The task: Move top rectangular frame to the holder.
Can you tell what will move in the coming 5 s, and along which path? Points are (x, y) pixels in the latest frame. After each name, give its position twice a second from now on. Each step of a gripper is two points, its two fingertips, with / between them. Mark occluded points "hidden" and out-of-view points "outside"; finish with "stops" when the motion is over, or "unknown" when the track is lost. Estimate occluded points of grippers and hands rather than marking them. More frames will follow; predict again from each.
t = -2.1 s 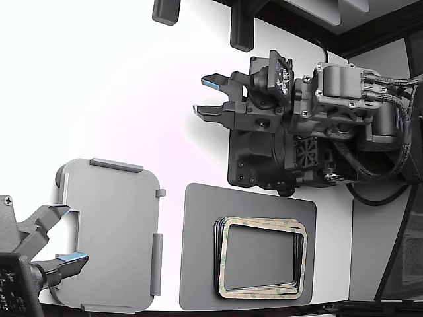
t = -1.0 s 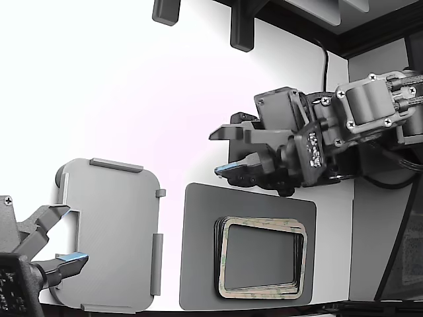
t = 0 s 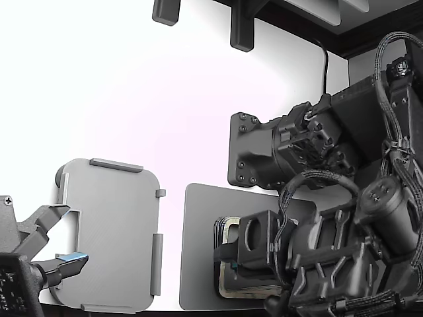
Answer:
beige rectangular frame: (263, 259) (263, 259) (263, 259) (263, 259) (263, 259) (263, 259) (263, 259) (263, 259) (263, 260) (263, 261) (267, 271)
right gripper: (214, 256)/(232, 266) (214, 266)/(233, 273) (214, 277)/(234, 280) (213, 274)/(232, 277) (213, 271)/(231, 274) (213, 269)/(229, 271) (215, 268)/(225, 270) (218, 268)/(223, 269) (218, 268)/(223, 269) (218, 267)/(223, 268) (222, 266)/(227, 267)

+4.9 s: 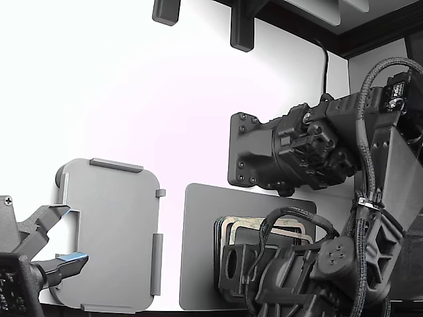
beige rectangular frame: (269, 266) (257, 293) (204, 295) (160, 271) (125, 247) (116, 241) (114, 238) stops
right gripper: (223, 268)/(229, 269) (214, 256)/(219, 259) (185, 225)/(190, 229) (146, 201)/(149, 206) (117, 174)/(119, 178) (108, 167)/(110, 171) stops

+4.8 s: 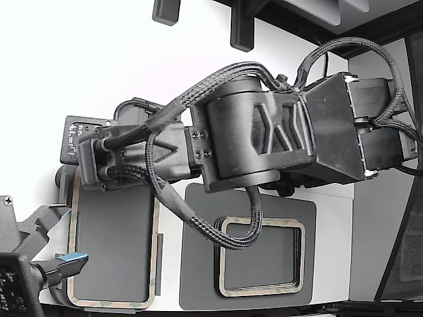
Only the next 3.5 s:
right gripper: (107, 167)/(109, 172) (107, 166)/(109, 171) (106, 166)/(108, 170) (106, 166)/(108, 173) (105, 162)/(106, 184) (112, 133)/(105, 156) (160, 84)/(153, 116) (186, 76)/(178, 106)

